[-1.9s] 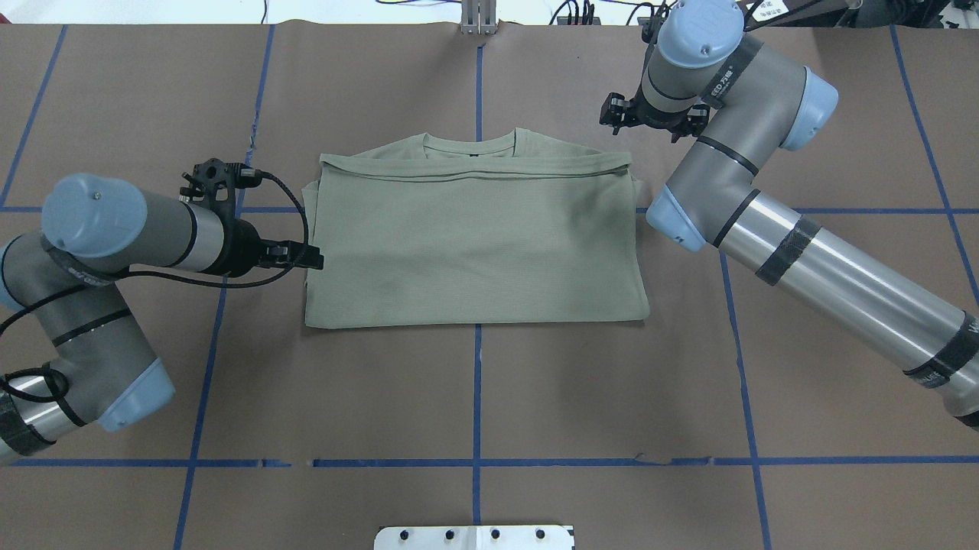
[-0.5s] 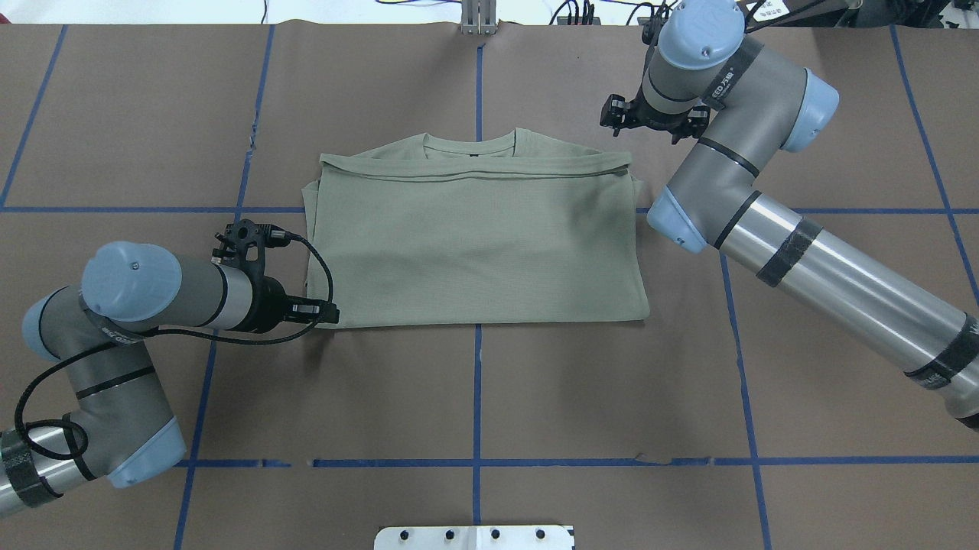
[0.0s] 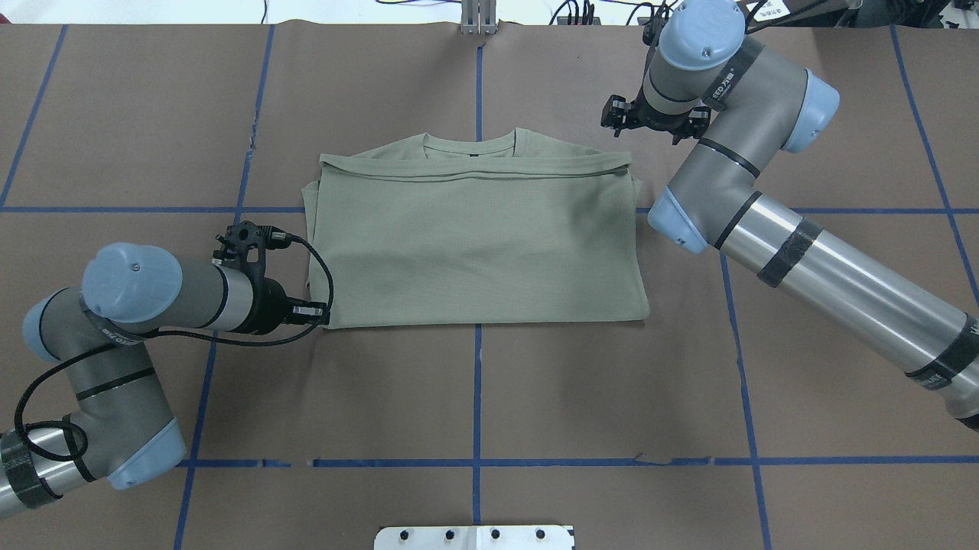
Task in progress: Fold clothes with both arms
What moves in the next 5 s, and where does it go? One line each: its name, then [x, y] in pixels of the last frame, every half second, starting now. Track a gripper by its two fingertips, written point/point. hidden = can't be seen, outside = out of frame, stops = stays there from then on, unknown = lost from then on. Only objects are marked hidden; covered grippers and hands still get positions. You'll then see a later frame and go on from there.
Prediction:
olive green shirt: [476, 234] [462, 234] [429, 225] [387, 203] [372, 191] stops
robot's left gripper: [323, 316]/[327, 317] [294, 294]/[296, 294] [238, 196]/[240, 196] [227, 107]/[229, 107] [220, 70]/[232, 76] [191, 66]/[237, 86] [185, 72]/[232, 91] stops
robot's right gripper: [618, 133]/[672, 139] [618, 133]/[672, 139] [616, 131]/[670, 138] [608, 129]/[662, 137] [576, 128]/[629, 136] [487, 145]/[540, 152] [462, 168]/[509, 174] [464, 181]/[506, 185] [468, 183]/[501, 186] [471, 183]/[496, 185] [474, 185]/[489, 187]

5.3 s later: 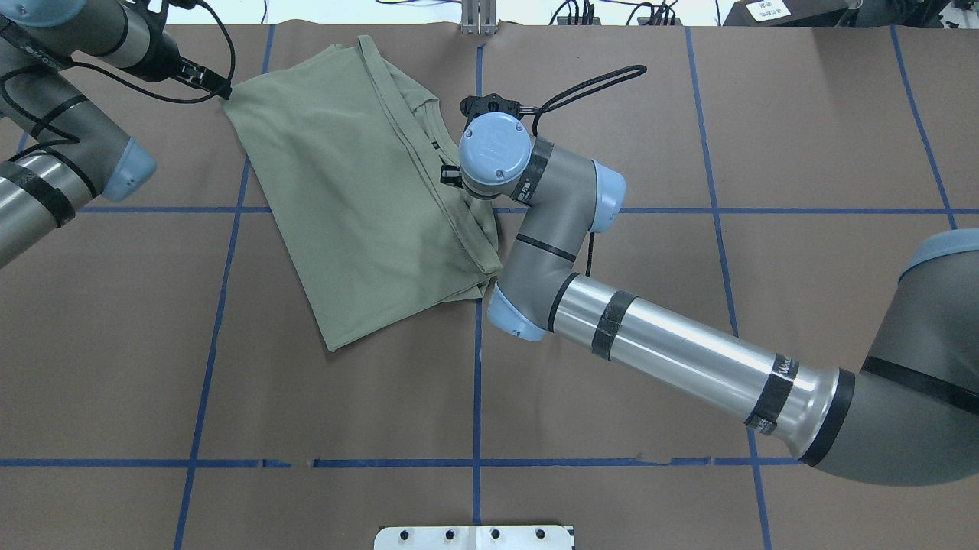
olive green shirt: [372, 191] [382, 204] [391, 218] [455, 255] [476, 266] [476, 266] [476, 266] [476, 266] [478, 267] [482, 268] [490, 272]
robot's right gripper: [477, 186]/[485, 186] [476, 190]/[476, 190] [528, 246]/[528, 246] [587, 296]/[587, 296] [584, 303]/[602, 304] [530, 266]/[588, 265] [520, 275]/[575, 266] [530, 296]/[584, 284] [548, 307]/[600, 292] [575, 301]/[628, 282] [603, 300]/[655, 281]

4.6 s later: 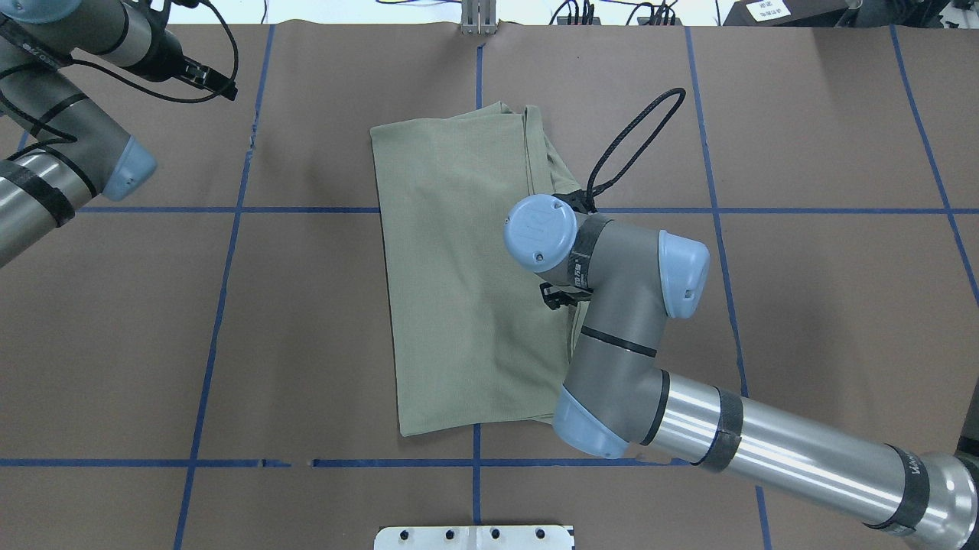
robot's left gripper: [190, 76]/[235, 95] [190, 76]/[235, 95] [191, 75]/[236, 94] [195, 71]/[241, 89] [202, 72]/[246, 91] [200, 78]/[243, 97] [198, 80]/[241, 99] [203, 90]/[246, 106] [230, 153]/[274, 153] [284, 304]/[329, 289] [356, 402]/[401, 376]
robot's right gripper: [579, 301]/[632, 282] [618, 298]/[671, 279] [653, 289]/[707, 267] [578, 232]/[633, 216] [541, 197]/[594, 185] [552, 211]/[602, 197] [581, 205]/[630, 187] [617, 187]/[668, 168] [602, 197]/[655, 196] [637, 256]/[685, 278] [619, 292]/[664, 319]

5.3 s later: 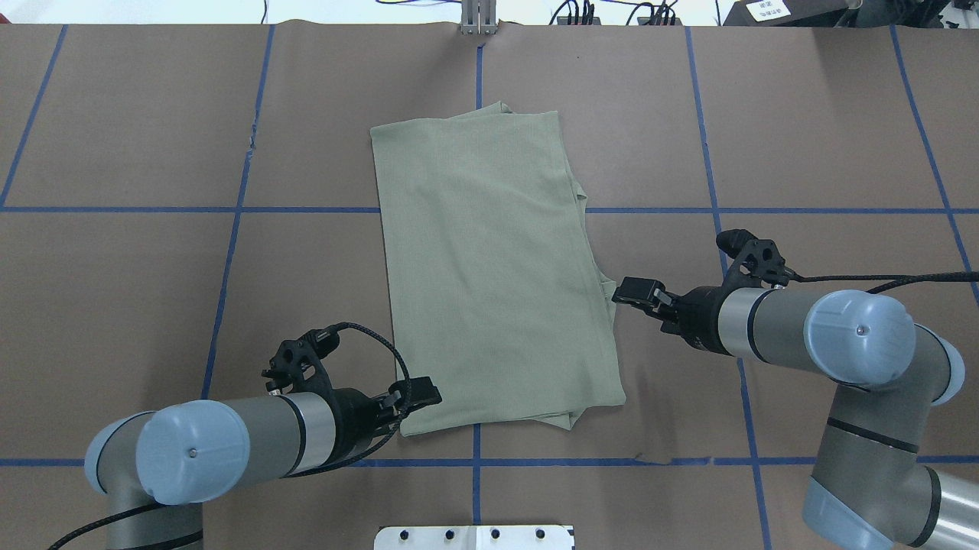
robot's left gripper: [388, 422]/[436, 394] [394, 414]/[439, 388] [395, 419]/[437, 393] [397, 423]/[438, 397] [397, 423]/[436, 399] [400, 425]/[438, 402] [412, 423]/[443, 405] [423, 418]/[438, 409] [437, 412]/[438, 411] [444, 410]/[446, 408] [446, 410]/[448, 409]
robot's right gripper: [616, 296]/[661, 322] [616, 296]/[660, 323] [616, 295]/[660, 322] [616, 295]/[660, 322] [615, 296]/[660, 323] [616, 296]/[660, 323] [616, 296]/[661, 324] [612, 298]/[655, 329] [581, 320]/[625, 363] [554, 352]/[596, 395] [559, 360]/[601, 401]

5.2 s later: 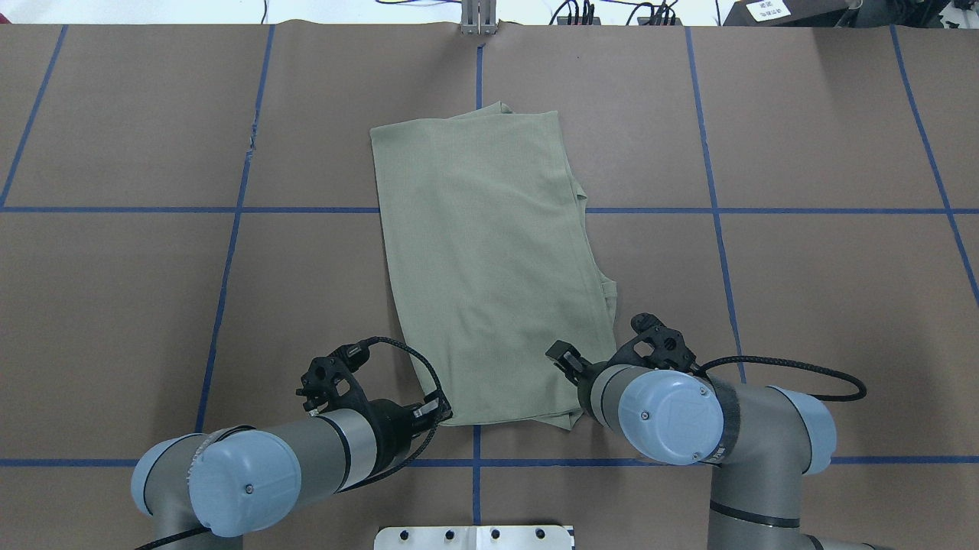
olive green shirt: [493, 273] [493, 273] [493, 273] [492, 276] [491, 279] [490, 287] [491, 320] [492, 296] [495, 288] [492, 280] [488, 265]
robot's left gripper: [446, 410]/[448, 409] [446, 410]/[448, 408] [446, 409]/[448, 408] [446, 410]/[448, 408] [448, 412]/[450, 410] [442, 419]/[444, 418] [413, 409]/[415, 408] [408, 305]/[410, 304] [401, 253]/[403, 252] [396, 239]/[399, 238] [388, 215]/[391, 214]
robot's right gripper: [561, 362]/[603, 402] [563, 366]/[605, 406] [566, 365]/[604, 402] [570, 367]/[588, 388] [567, 366]/[569, 369] [573, 372]/[575, 376] [567, 379]/[570, 383] [555, 298]/[557, 302] [543, 252]/[545, 255] [531, 223]/[534, 225] [539, 208]/[541, 210]

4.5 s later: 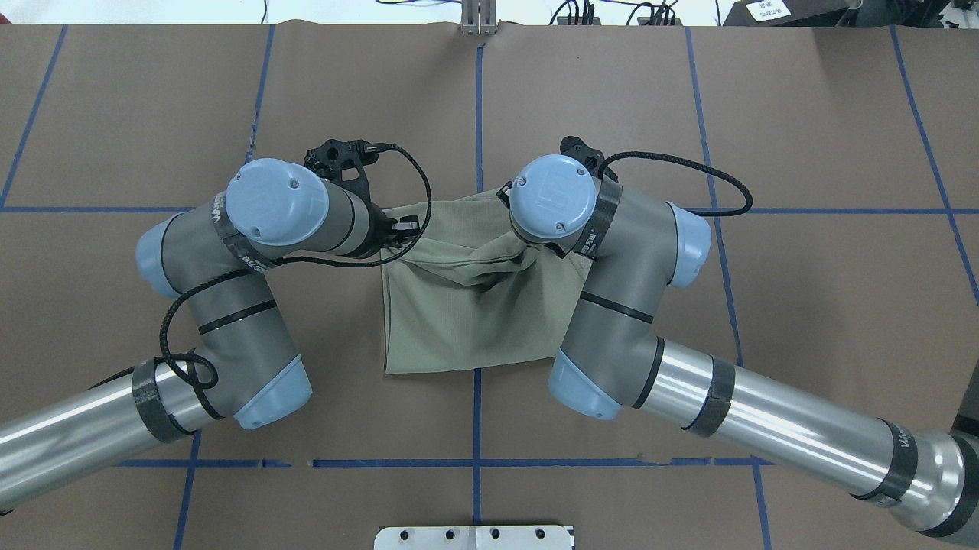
olive green shirt: [493, 281] [488, 266] [488, 261] [488, 261] [488, 261] [488, 261] [488, 260] [488, 259] [487, 258] [486, 256] [474, 243]
robot's left gripper: [397, 240]/[399, 239] [389, 215]/[391, 215] [382, 213]/[391, 211] [344, 195]/[392, 194] [313, 178]/[367, 180] [313, 178]/[366, 180] [314, 177]/[367, 179] [339, 208]/[392, 207] [373, 241]/[426, 242] [380, 222]/[431, 222] [339, 153]/[391, 149]
robot's right gripper: [531, 224]/[533, 226] [539, 208]/[541, 210] [545, 207]/[548, 210] [513, 187]/[553, 211] [483, 245]/[538, 260] [494, 243]/[547, 248] [534, 178]/[584, 182] [573, 108]/[626, 109] [574, 99]/[628, 100] stops

